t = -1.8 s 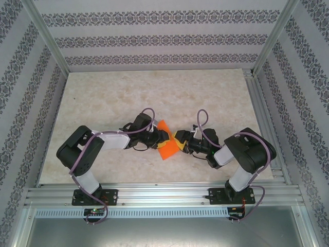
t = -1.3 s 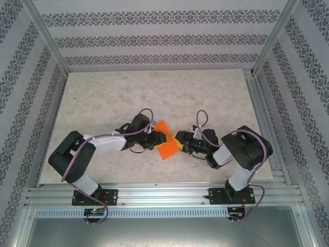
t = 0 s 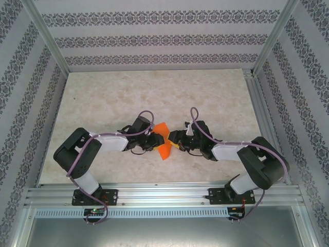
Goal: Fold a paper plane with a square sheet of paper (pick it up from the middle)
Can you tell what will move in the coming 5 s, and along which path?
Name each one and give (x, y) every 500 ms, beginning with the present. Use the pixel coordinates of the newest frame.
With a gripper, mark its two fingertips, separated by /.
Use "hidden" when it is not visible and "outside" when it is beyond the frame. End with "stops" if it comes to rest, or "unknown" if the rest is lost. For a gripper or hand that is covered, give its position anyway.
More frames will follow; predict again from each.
robot's left gripper: (160, 146)/(164, 144) (161, 148)/(166, 145) (165, 147)/(167, 145) (166, 142)/(166, 142) (164, 141)/(164, 141) (163, 143)/(163, 142) (159, 145)/(159, 145) stops
robot's right gripper: (167, 138)/(170, 143) (165, 138)/(168, 142) (165, 137)/(168, 141) (167, 137)/(171, 141) (168, 143)/(171, 145) (167, 147)/(168, 148) (163, 147)/(165, 148) (161, 149)/(163, 150) (160, 151)/(162, 152) stops

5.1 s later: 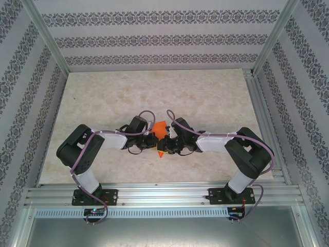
robot's right gripper: (156, 150)/(159, 151) (158, 153)/(161, 154) (158, 152)/(161, 153) (157, 151)/(160, 152) (157, 153)/(160, 154) (159, 154)/(162, 155) (158, 152)/(161, 153) (156, 156)/(158, 157) (158, 153)/(161, 155) (162, 147)/(164, 148) (162, 145)/(164, 147)

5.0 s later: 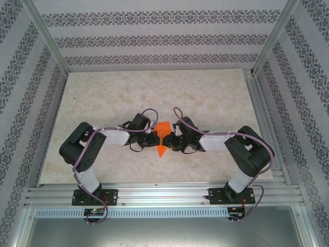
robot's right gripper: (162, 145)/(164, 147) (162, 145)/(165, 147) (164, 137)/(167, 138) (165, 140)/(168, 142) (167, 136)/(170, 137) (168, 136)/(171, 138) (167, 135)/(170, 136) (165, 135)/(168, 136) (162, 143)/(165, 145) (160, 149)/(163, 151) (157, 153)/(160, 154)

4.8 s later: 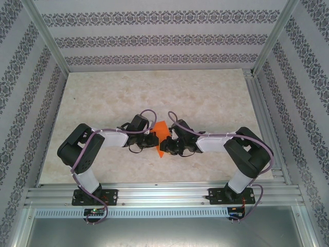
orange sheet of paper: (160, 136) (160, 136) (160, 136) (159, 136) (159, 136) (159, 136) (158, 133) (156, 127) (161, 137) stops
robot's left gripper: (158, 144)/(159, 144) (158, 144)/(158, 144) (148, 137)/(158, 135) (149, 147)/(158, 142) (151, 146)/(159, 141) (156, 144)/(159, 141) (156, 139)/(156, 139) (152, 127)/(153, 127) (161, 142)/(165, 144) (152, 133)/(165, 133) (143, 137)/(151, 131)
robot's right gripper: (160, 150)/(162, 151) (157, 154)/(160, 156) (169, 138)/(172, 139) (163, 139)/(165, 139) (166, 140)/(168, 141) (166, 140)/(168, 141) (168, 134)/(171, 135) (204, 128)/(207, 130) (208, 131)/(212, 134) (188, 134)/(192, 136) (154, 140)/(156, 140)

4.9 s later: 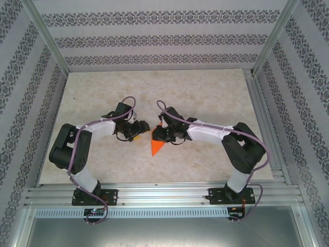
robot's left gripper: (140, 137)/(149, 131) (149, 134)/(153, 130) (153, 134)/(156, 133) (156, 130)/(156, 130) (157, 134)/(158, 133) (155, 135)/(155, 135) (155, 135)/(155, 135) (155, 135)/(155, 135) (155, 135)/(155, 135) (153, 135)/(153, 135) (151, 138)/(152, 138)
robot's right gripper: (154, 138)/(156, 139) (156, 142)/(158, 142) (157, 142)/(159, 142) (161, 136)/(165, 137) (163, 148)/(169, 147) (157, 149)/(163, 147) (159, 148)/(164, 147) (159, 146)/(164, 144) (161, 145)/(163, 144) (154, 145)/(161, 143) (154, 149)/(161, 147)

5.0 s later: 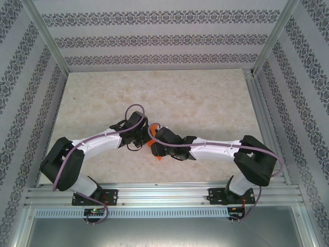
orange sheet of paper: (158, 140) (159, 140) (159, 139) (159, 142) (164, 142) (168, 140) (172, 139) (178, 143) stops
robot's left gripper: (151, 138)/(152, 138) (151, 139)/(152, 138) (151, 139)/(152, 139) (144, 141)/(153, 134) (145, 140)/(150, 136) (150, 140)/(153, 138) (161, 139)/(162, 139) (168, 138)/(169, 137) (167, 140)/(172, 136) (168, 139)/(174, 136) (168, 141)/(175, 138)
robot's right gripper: (154, 149)/(160, 147) (153, 148)/(158, 147) (156, 148)/(157, 147) (157, 149)/(158, 149) (159, 152)/(160, 152) (164, 147)/(165, 148) (169, 148)/(171, 149) (175, 149)/(179, 150) (189, 144)/(193, 147) stops

